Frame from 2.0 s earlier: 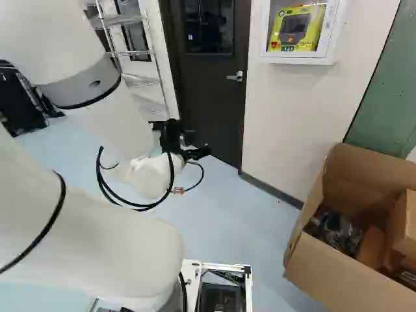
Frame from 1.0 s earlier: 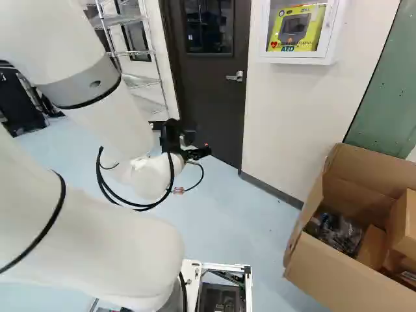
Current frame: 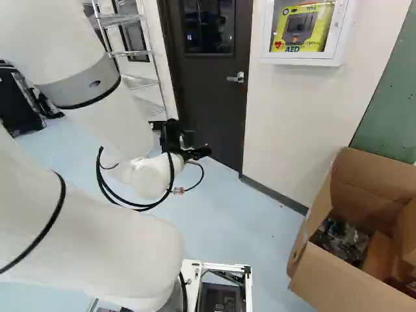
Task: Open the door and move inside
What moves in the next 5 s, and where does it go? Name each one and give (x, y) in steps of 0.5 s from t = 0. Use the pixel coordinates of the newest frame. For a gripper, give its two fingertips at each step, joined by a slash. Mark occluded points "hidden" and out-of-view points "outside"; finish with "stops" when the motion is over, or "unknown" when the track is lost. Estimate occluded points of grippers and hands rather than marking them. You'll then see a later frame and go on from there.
dark door with window and lever handle: (210, 76) (211, 78) (214, 80) (214, 82) (214, 85) (197, 87) (176, 89) (181, 92) stops
robot's right gripper: (179, 145)/(208, 146) (179, 145)/(208, 146) (179, 145)/(208, 146) (179, 145)/(208, 146) (179, 145)/(208, 146) (179, 145)/(208, 146) (179, 145)/(208, 146) (179, 145)/(208, 146) (179, 145)/(208, 146) (179, 144)/(208, 145) (180, 135)/(209, 136)

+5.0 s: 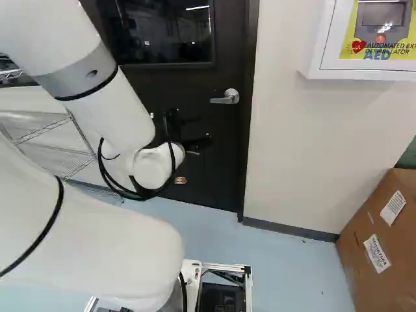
robot's right gripper: (180, 135)/(209, 136) (182, 126)/(211, 126) (185, 116)/(214, 116) (187, 106)/(217, 107) (192, 95)/(222, 96) (197, 85)/(226, 85) (198, 81)/(227, 81) (199, 87)/(227, 87) (199, 93)/(225, 93) (198, 100)/(223, 100) (199, 107)/(224, 108)

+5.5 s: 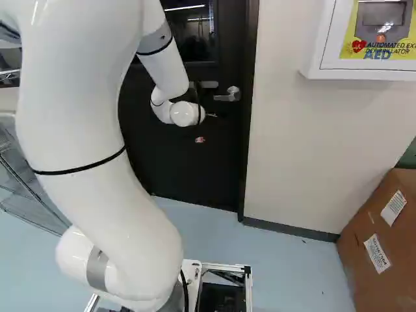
robot's right gripper: (199, 114)/(224, 115) (202, 115)/(226, 117) (208, 116)/(231, 120) (213, 116)/(233, 123) (214, 113)/(233, 120) (215, 110)/(234, 117) (213, 107)/(231, 114) (207, 106)/(225, 111) (203, 106)/(221, 111) (200, 104)/(219, 109) (195, 104)/(215, 107)

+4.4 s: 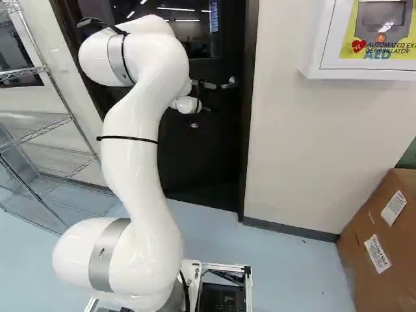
robot's right gripper: (200, 105)/(219, 110) (196, 104)/(216, 107) (192, 106)/(213, 109) (189, 109)/(211, 112) (186, 112)/(209, 115) (183, 114)/(207, 116) (177, 114)/(203, 115) (171, 116)/(198, 114) stops

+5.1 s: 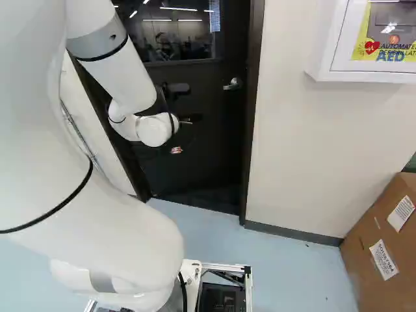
dark door with window and lever handle: (182, 88) (182, 89) (176, 91) (168, 94) (164, 97) (163, 99) stops

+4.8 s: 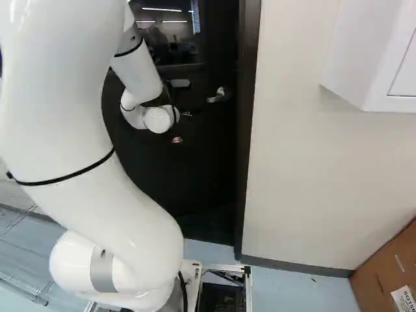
dark door with window and lever handle: (162, 101) (161, 99) (159, 97) (156, 96) (153, 95) (149, 93) (145, 93) (140, 92) (136, 91) (133, 90) (132, 90)
robot's right gripper: (172, 110)/(198, 109) (167, 108)/(192, 107) (165, 106)/(188, 106) (158, 105)/(181, 105) (151, 104)/(174, 104) (145, 103)/(168, 103) (138, 103)/(161, 103) (130, 103)/(153, 103) (126, 103)/(150, 103) (127, 104)/(151, 104) (127, 107)/(152, 105)

